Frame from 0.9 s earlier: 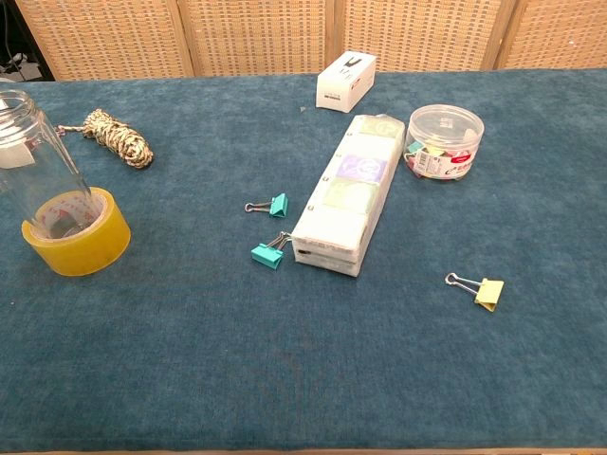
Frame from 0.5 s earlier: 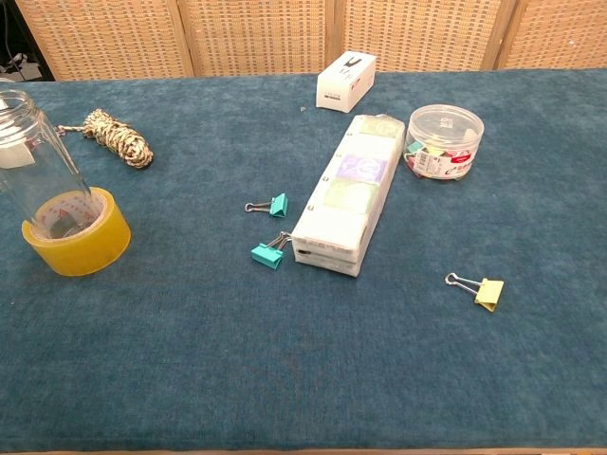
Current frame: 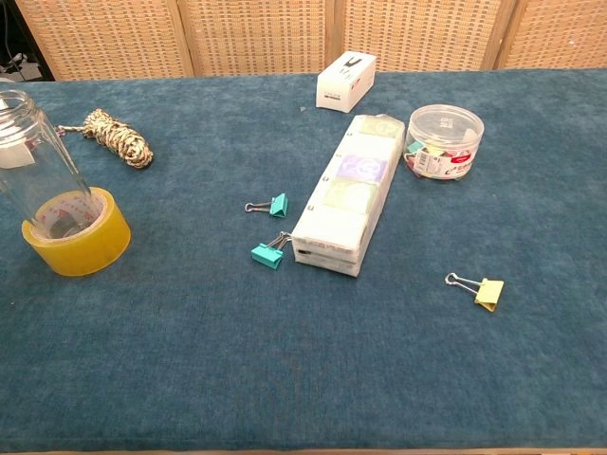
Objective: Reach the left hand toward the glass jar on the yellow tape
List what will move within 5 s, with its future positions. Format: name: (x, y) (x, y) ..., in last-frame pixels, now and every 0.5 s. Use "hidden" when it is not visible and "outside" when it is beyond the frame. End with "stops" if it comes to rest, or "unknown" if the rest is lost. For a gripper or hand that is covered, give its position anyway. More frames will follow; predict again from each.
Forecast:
dark metal tea strainer: hidden hidden hidden hidden hidden hidden hidden hidden (2, 71) (5, 84) (9, 104)

